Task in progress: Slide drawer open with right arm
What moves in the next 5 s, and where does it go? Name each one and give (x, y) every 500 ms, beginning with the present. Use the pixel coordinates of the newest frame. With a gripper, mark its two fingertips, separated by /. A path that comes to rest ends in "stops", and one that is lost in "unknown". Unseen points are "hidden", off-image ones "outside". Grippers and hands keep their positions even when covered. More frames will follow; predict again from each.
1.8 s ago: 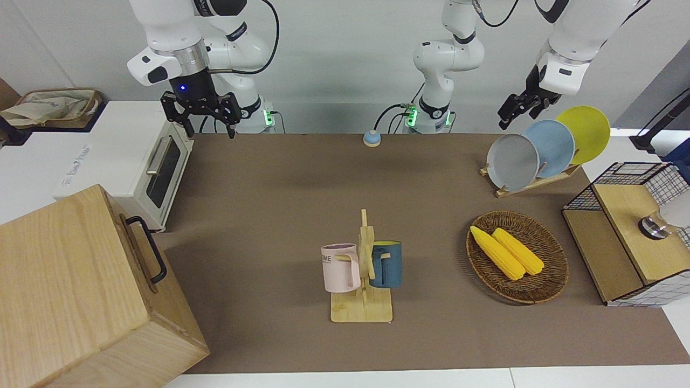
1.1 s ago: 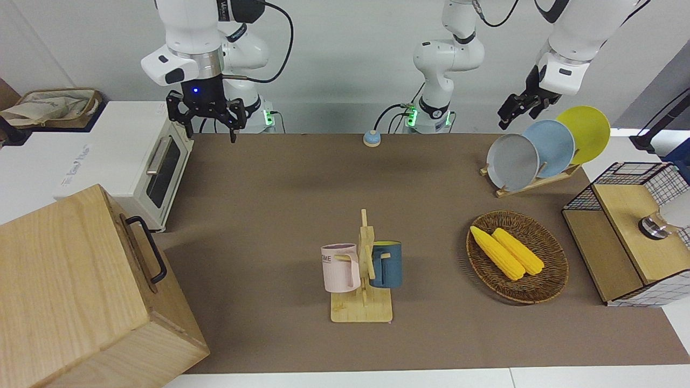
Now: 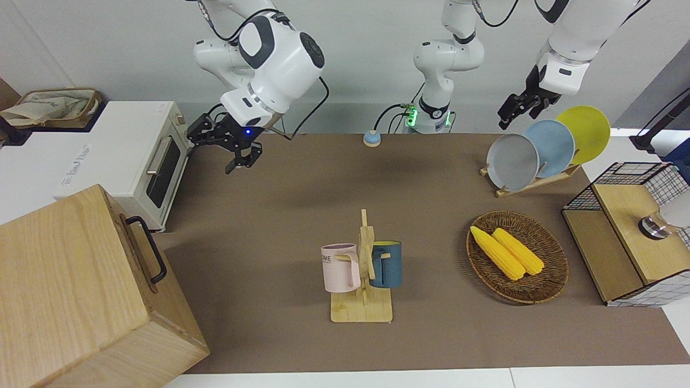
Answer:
wooden drawer with black handle: (80, 292) (80, 292) (80, 292) (80, 292) (80, 292) (80, 292) (80, 292) (80, 292) (93, 286) (128, 267) (153, 254)
small green box: hidden hidden hidden hidden hidden hidden hidden hidden hidden (151, 244) (174, 232)
robot's right gripper: (196, 160)/(228, 177) (200, 178)/(223, 197) (182, 194)/(203, 213) (165, 210)/(186, 226) (150, 228)/(171, 241) (140, 239)/(159, 250) (134, 247)/(147, 254) (140, 253)/(145, 256) (153, 247)/(158, 249) (191, 228)/(195, 231) (218, 214)/(221, 217)

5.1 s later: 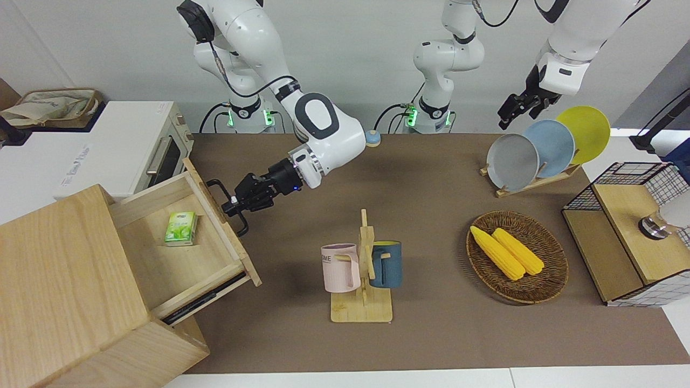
wooden drawer with black handle: (160, 250) (185, 237) (194, 232) stops
small green box: (181, 228) (207, 215) (217, 210) stops
robot's right gripper: (223, 211)/(227, 214) (249, 197)/(252, 200) (263, 189)/(265, 192) (262, 189)/(265, 192) (262, 178)/(273, 190) (275, 172)/(286, 186) (281, 166)/(293, 180) (266, 157)/(289, 170) (246, 129)/(280, 140) (209, 124)/(248, 129) (188, 129)/(226, 131)

